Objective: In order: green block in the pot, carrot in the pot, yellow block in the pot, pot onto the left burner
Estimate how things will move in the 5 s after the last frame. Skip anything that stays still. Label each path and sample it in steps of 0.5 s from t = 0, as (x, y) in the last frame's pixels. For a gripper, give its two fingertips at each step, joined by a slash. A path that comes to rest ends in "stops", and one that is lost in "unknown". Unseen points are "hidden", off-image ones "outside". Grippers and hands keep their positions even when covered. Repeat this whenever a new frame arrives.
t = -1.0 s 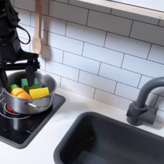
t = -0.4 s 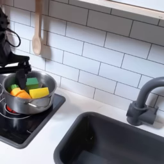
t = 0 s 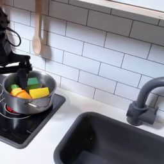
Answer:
orange toy carrot: (20, 94) (20, 94) (20, 94) (20, 94) (20, 94) (20, 94) (20, 94) (20, 94) (20, 94) (19, 93) (17, 92)
gripper: outside/(23, 84) (0, 87)/(23, 83) (0, 87)/(23, 83) (0, 87)/(23, 83) (0, 87)/(23, 83) (0, 87)/(23, 83) (0, 87)/(23, 83) (0, 87)/(23, 83) (5, 88)/(27, 83) (6, 102)/(27, 96) (7, 104)/(23, 100)

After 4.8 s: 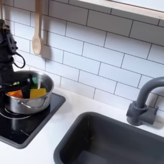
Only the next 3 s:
silver metal pot: (27, 92) (27, 92) (26, 91) (25, 91) (24, 91) (12, 88) (3, 87)
green block: (29, 85) (30, 84) (29, 84) (32, 85) (36, 87) (22, 83) (6, 83)
orange toy carrot: (17, 93) (16, 91) (13, 90) (15, 89) (16, 88) (5, 84) hidden
yellow block: (38, 94) (37, 94) (35, 93) (31, 94) (28, 95) (14, 92) (1, 91)
gripper: (5, 104)/(24, 99) (7, 103)/(23, 99) (4, 101)/(19, 97) (2, 93)/(6, 92) (0, 90)/(1, 90) outside outside

